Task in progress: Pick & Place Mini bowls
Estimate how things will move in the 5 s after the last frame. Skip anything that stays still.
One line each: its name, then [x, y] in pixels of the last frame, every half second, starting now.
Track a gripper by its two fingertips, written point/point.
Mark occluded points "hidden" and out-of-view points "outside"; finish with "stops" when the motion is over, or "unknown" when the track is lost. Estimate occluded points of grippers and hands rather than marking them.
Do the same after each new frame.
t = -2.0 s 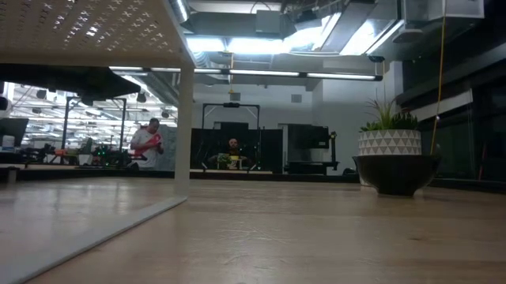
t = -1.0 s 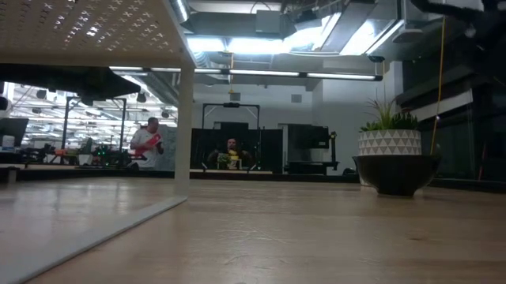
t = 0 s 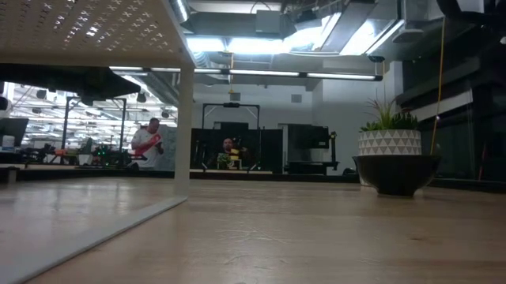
black mini bowl: hidden [503, 126] [404, 101] [337, 64] [290, 35] [251, 8] [229, 1] hidden hidden hidden hidden
robot's right gripper: outside outside [310, 96]/[312, 99] [280, 43]/[282, 45] [255, 11]/[256, 13] outside outside outside outside outside outside

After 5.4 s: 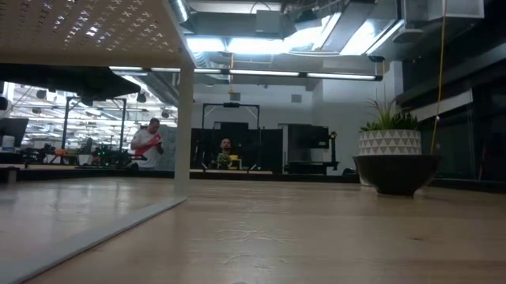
robot's right gripper: outside outside outside outside outside outside outside outside outside outside/[309, 6] [349, 47]/[351, 54]

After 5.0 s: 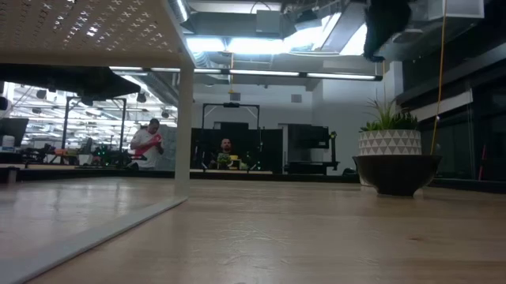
black mini bowl: [397, 174] [397, 174] [397, 174] [395, 174] [394, 174] [360, 141] [325, 104] [281, 54] [235, 11] hidden hidden
robot's right gripper: [349, 47]/[351, 54] [353, 105]/[364, 108] [342, 123]/[354, 126] [349, 161]/[358, 159] [353, 176]/[357, 174] [330, 149]/[331, 148] [290, 93]/[291, 94] [256, 30]/[257, 30] outside outside outside

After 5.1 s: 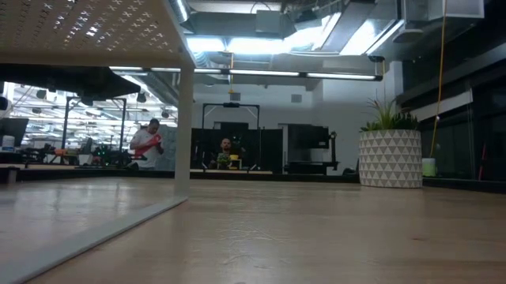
robot's right gripper: outside outside outside outside outside outside outside outside outside outside [404, 66]/[393, 72]

